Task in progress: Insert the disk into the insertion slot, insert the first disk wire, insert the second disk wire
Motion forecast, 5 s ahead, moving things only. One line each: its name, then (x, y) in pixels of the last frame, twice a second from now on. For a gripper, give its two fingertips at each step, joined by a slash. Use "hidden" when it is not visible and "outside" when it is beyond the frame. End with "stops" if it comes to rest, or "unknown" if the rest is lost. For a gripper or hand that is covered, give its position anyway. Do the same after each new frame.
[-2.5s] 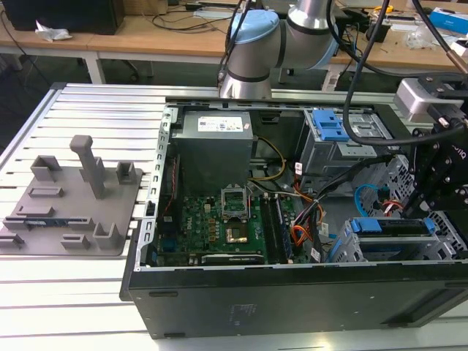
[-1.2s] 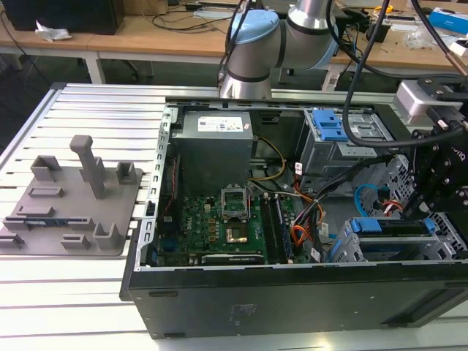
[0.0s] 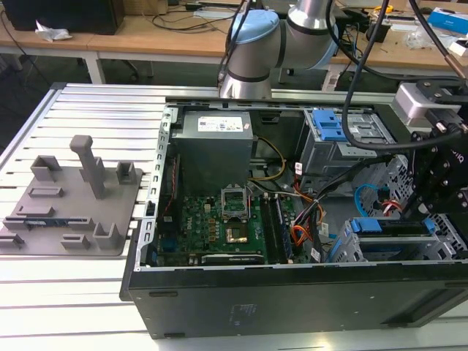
gripper: (409, 211)/(411, 215) (408, 212)/(410, 216) (408, 213)/(410, 217) (407, 215)/(409, 219) (405, 214)/(410, 222) (412, 196)/(424, 216) (419, 188)/(431, 208) stops

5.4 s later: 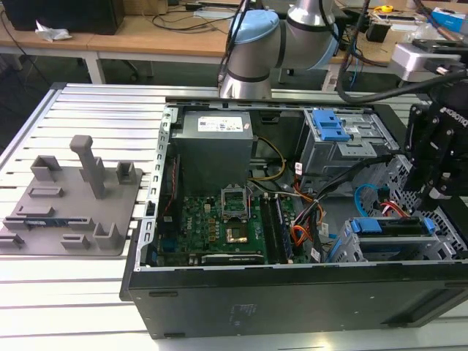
gripper: (408, 188)/(421, 206) (402, 184)/(415, 199) (395, 178)/(408, 191) (396, 178)/(409, 192) (383, 179)/(395, 193) (384, 182)/(397, 195) (379, 182)/(393, 195) (378, 185)/(392, 197) (377, 186)/(391, 197) (378, 188)/(389, 196) (381, 191)/(385, 194)

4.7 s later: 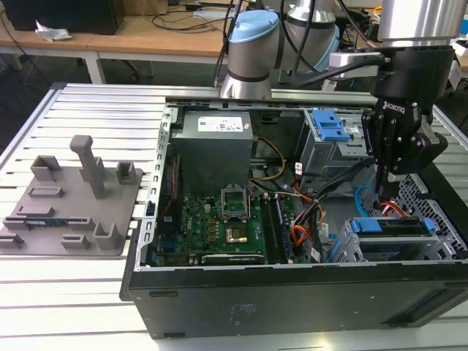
gripper: (381, 190)/(386, 194) (380, 191)/(385, 195) (380, 194)/(383, 196) (382, 194)/(385, 196) (394, 194)/(397, 196) (392, 193)/(394, 196) (388, 191)/(391, 194) (389, 193)/(391, 196) (389, 196)/(392, 199) (390, 197)/(392, 200) (385, 201)/(387, 204)

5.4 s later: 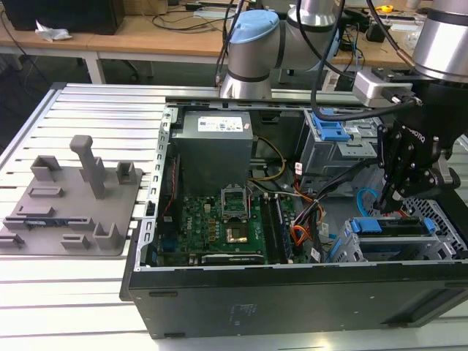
gripper: (385, 203)/(387, 206) (385, 196)/(387, 199) (390, 201)/(392, 204) (393, 204)/(395, 207) (393, 204)/(395, 207) (393, 203)/(395, 207) (393, 205)/(395, 208) stops

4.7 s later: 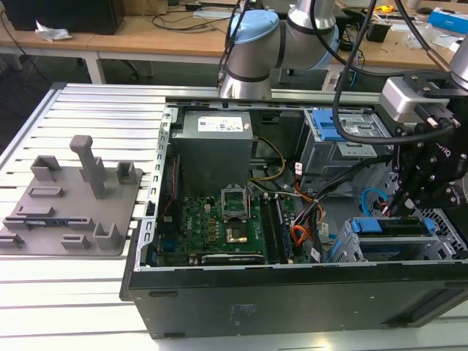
gripper: (395, 206)/(397, 210) (396, 207)/(398, 211) (396, 208)/(398, 211) (397, 209)/(399, 212) (397, 209)/(399, 213) (398, 210)/(400, 213) (397, 210)/(399, 214) (396, 212)/(398, 215) (396, 213)/(398, 217) (394, 217)/(396, 220) (393, 209)/(400, 221)

